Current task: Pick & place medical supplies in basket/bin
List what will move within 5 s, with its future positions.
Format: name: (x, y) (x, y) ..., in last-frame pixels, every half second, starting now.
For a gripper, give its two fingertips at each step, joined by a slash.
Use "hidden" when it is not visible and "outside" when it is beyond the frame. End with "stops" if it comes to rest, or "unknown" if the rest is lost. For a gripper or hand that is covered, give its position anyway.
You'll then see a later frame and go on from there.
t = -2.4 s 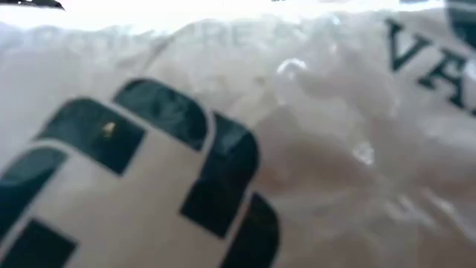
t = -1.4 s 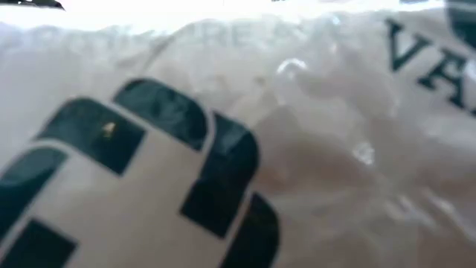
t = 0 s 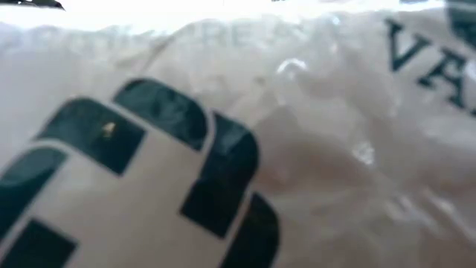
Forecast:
robot's right gripper: (379, 31)/(379, 31) (379, 31)/(379, 31) (379, 31)/(379, 31) (379, 31)/(379, 31) (379, 31)/(379, 31) (377, 23)/(377, 23) outside outside outside outside outside

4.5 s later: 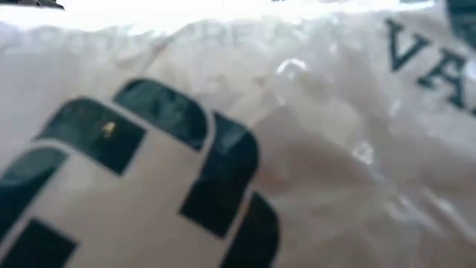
white plastic VAKLY bandage pack: (242, 145) (242, 145) (241, 146) (247, 150) (251, 156) (251, 156) (251, 156) (251, 156) (251, 156) (253, 160) (256, 164)
robot's left gripper: (115, 58)/(114, 56) (115, 58)/(114, 56) (115, 59)/(114, 57) (115, 59)/(114, 57) (115, 59)/(114, 57) (114, 64)/(113, 63) (114, 65)/(113, 63) (113, 66)/(112, 64) (107, 79)/(106, 77) stops
robot's right gripper: outside outside outside outside/(467, 42) outside (472, 13)/(472, 13) outside outside outside/(234, 15) (336, 91)/(303, 147) (297, 163)/(296, 165)

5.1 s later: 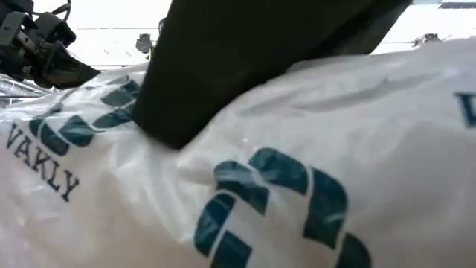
white plastic VAKLY bandage pack: (257, 165) (306, 28) (352, 9) hidden hidden (234, 0) hidden hidden hidden hidden hidden
robot's left gripper: (107, 80)/(105, 78) (107, 79)/(106, 78) (109, 71)/(108, 69) (111, 57)/(110, 55) (113, 49)/(112, 48) (114, 40)/(113, 39) stops
robot's right gripper: (292, 152)/(291, 153) outside outside outside outside (240, 43)/(240, 43) (241, 96)/(241, 96) (245, 107)/(245, 107) (254, 111)/(253, 111) (249, 105)/(249, 105) (256, 158)/(256, 158)

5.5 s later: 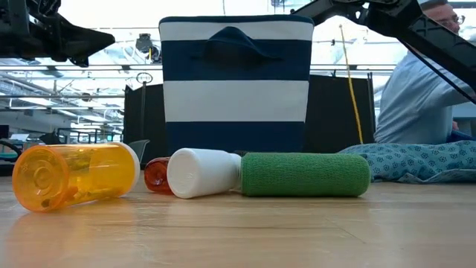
robot's left gripper: (114, 39)/(112, 37) (114, 40)/(113, 39) (114, 41)/(113, 40) (117, 46)/(116, 45) (117, 47)/(117, 45) (117, 47)/(117, 45) (117, 48)/(117, 46) (114, 53)/(112, 52) (115, 45)/(113, 43) (109, 49)/(108, 47) (137, 68)/(141, 49)
robot's right gripper: (258, 165)/(258, 165) (258, 159)/(255, 158) (252, 102)/(251, 101) (259, 10)/(258, 12) outside (320, 24)/(320, 24) (326, 43)/(326, 43) (337, 42)/(337, 42) (333, 46)/(333, 46) (329, 55)/(329, 55) (331, 64)/(331, 64)

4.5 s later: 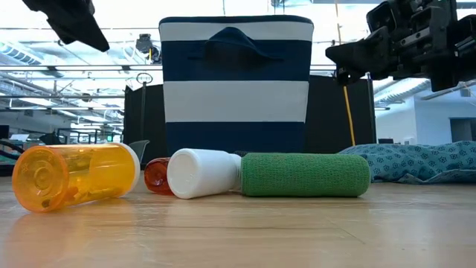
orange pill bottle with white cap: (76, 176) (76, 176) (76, 176) (75, 176) (86, 107) hidden (68, 6) hidden hidden (222, 21) hidden
robot's left gripper: (109, 49)/(108, 47) (137, 68)/(141, 49) (96, 145)/(132, 118) (91, 201)/(116, 203) (97, 142)/(94, 136) outside outside outside outside (226, 30)/(228, 28) (241, 86)/(239, 88)
robot's right gripper: (329, 55)/(329, 55) (331, 64)/(331, 64) (335, 75)/(335, 75) (335, 75)/(335, 75) (335, 75)/(335, 75) (336, 60)/(336, 60) (342, 44)/(342, 44) (330, 23)/(330, 23) (329, 16)/(329, 16) (329, 18)/(329, 18) (328, 23)/(328, 23)

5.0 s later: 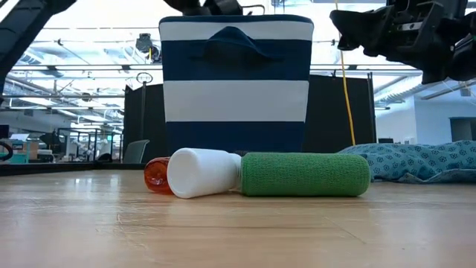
navy and white striped fabric bin: (236, 93) (236, 93) (236, 93) (236, 93) (236, 93) (236, 93) (236, 93) (223, 92) stops
robot's left gripper: (241, 86)/(239, 88) (234, 118)/(233, 119) (229, 153)/(227, 154) (228, 123)/(226, 127) (197, 13)/(195, 8) (158, 17)/(158, 17) (133, 58)/(133, 58) (136, 86)/(135, 85) (136, 85)/(136, 84) (136, 81)/(136, 79) (136, 81)/(136, 79)
robot's right gripper: (328, 23)/(328, 23) (328, 29)/(328, 29) (328, 33)/(328, 33) (328, 32)/(328, 32) (328, 33)/(328, 33) (328, 32)/(328, 32) (325, 35)/(325, 35) (294, 2)/(294, 2) outside (331, 52)/(312, 56) (336, 130)/(317, 129)

